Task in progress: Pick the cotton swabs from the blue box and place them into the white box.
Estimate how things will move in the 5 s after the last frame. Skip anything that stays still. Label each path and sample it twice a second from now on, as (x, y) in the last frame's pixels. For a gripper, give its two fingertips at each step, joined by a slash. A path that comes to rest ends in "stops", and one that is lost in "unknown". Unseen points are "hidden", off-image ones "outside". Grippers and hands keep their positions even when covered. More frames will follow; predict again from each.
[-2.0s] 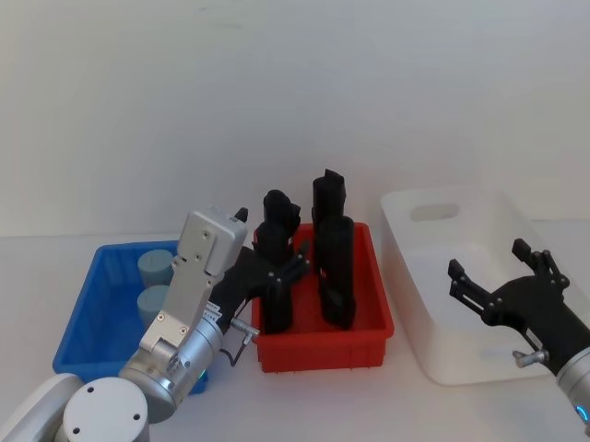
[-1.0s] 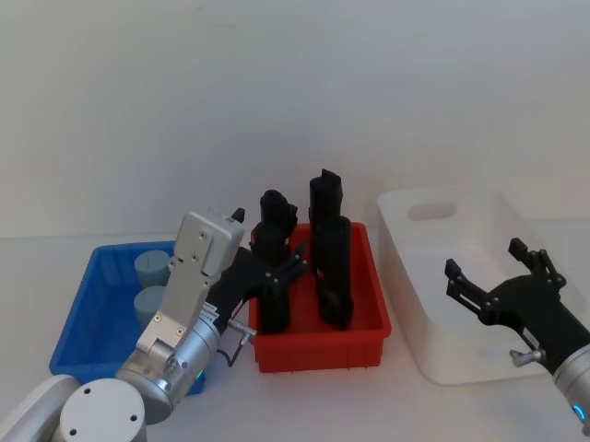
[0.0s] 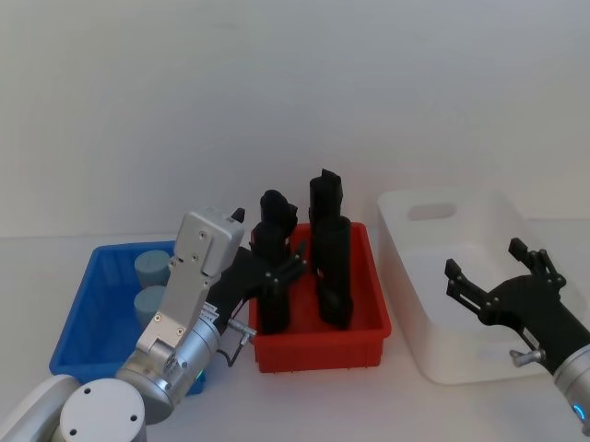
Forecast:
robot's right gripper: (451, 266)/(513, 246) (451, 266)/(513, 246) (427, 261)/(484, 238) (383, 240)/(431, 215) (347, 238)/(391, 210) (331, 240)/(375, 213) (320, 246)/(363, 221) (314, 251)/(357, 229) (305, 251)/(348, 230) (304, 249)/(340, 231) (310, 245)/(332, 234)

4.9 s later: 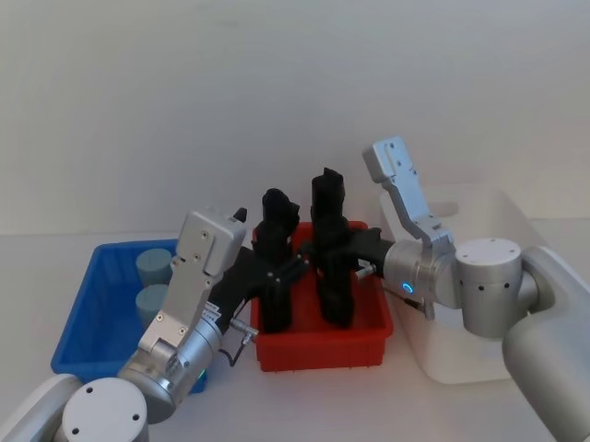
black roll of garbage bags: (334, 271) (344, 227) (353, 183) (376, 142) (442, 123) (461, 177) (448, 280) (446, 297) (444, 307) stops
robot's left gripper: (242, 218)/(300, 247) (242, 218)/(300, 247) (242, 218)/(300, 247) (242, 218)/(300, 247) (242, 218)/(300, 247) (242, 218)/(300, 247) (242, 218)/(300, 247) (224, 217)/(283, 245) (171, 242)/(231, 263) (165, 268)/(222, 286) (158, 271)/(215, 287)
robot's right gripper: (309, 246)/(332, 234) (309, 234)/(329, 225) (315, 173)/(335, 166) (365, 103)/(388, 96) (438, 89)/(463, 83) (450, 132)/(475, 128) (428, 164)/(475, 156) (422, 172)/(476, 164) stops

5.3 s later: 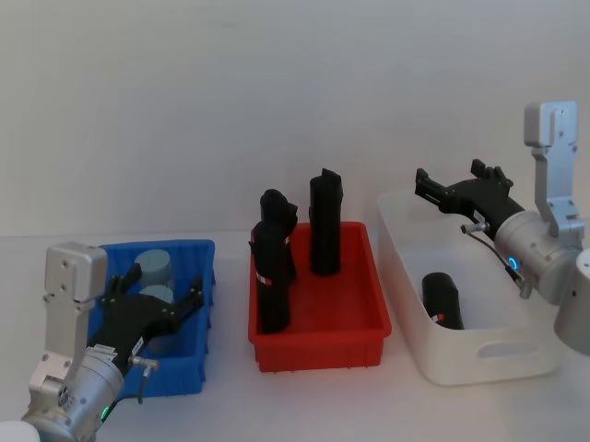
cotton swab jar with light blue lid: (159, 320) (159, 320) (159, 320) (159, 320) (160, 320) (160, 320) (160, 319) (160, 319) (163, 281) (192, 215) (262, 168)
robot's left gripper: (140, 273)/(198, 284) (121, 287)/(177, 294) (122, 292)/(176, 300) (129, 295)/(180, 304) (128, 298)/(180, 307) (132, 300)/(182, 310) (141, 302)/(177, 309) (143, 303)/(176, 309) (145, 267)/(180, 275) (169, 198)/(207, 209) (249, 143)/(286, 160)
robot's right gripper: (422, 175)/(474, 167) (422, 175)/(474, 167) (422, 175)/(474, 167) (422, 175)/(474, 167) (422, 175)/(474, 167) (422, 175)/(474, 167) (422, 175)/(474, 167) (422, 175)/(474, 167) (422, 175)/(474, 167) (420, 176)/(472, 167) (392, 185)/(441, 170)

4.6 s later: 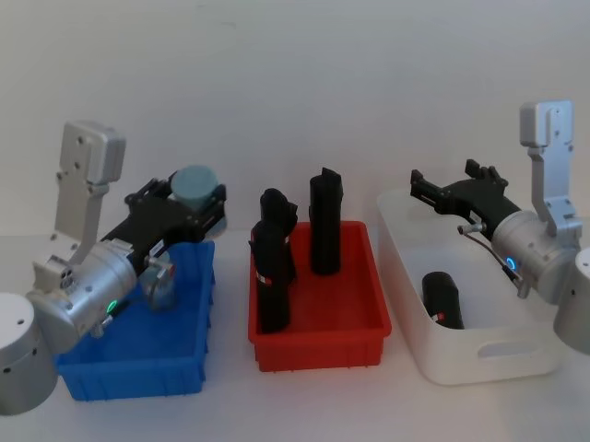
cotton swab jar with light blue lid: (199, 201) (277, 160) (312, 156) (347, 151) (365, 151) (372, 154) (371, 157) (366, 162) (364, 164) (368, 162) (375, 159)
robot's left gripper: (184, 181)/(221, 194) (266, 139)/(304, 157) (319, 129)/(355, 149) (337, 126)/(374, 147) (347, 127)/(384, 148) (355, 130)/(391, 152) (357, 133)/(393, 155) (354, 138)/(390, 160) (351, 141)/(387, 163) stops
robot's right gripper: (416, 177)/(468, 167) (384, 189)/(433, 172) (359, 206)/(404, 184) (374, 200)/(420, 173) (367, 210)/(410, 176) (357, 217)/(397, 182) (346, 212)/(386, 176) (340, 196)/(381, 161) (337, 190)/(379, 154) (341, 183)/(372, 157) (342, 182)/(372, 157)

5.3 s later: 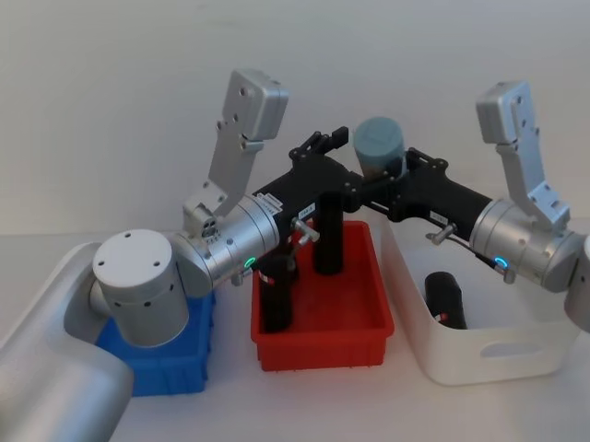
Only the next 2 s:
cotton swab jar with light blue lid: (379, 157) (424, 146) (470, 148) (476, 265) (486, 262)
robot's right gripper: (352, 177)/(383, 154) (393, 161)/(427, 144) (439, 159)/(476, 150) (446, 188)/(491, 184) (441, 203)/(491, 200)

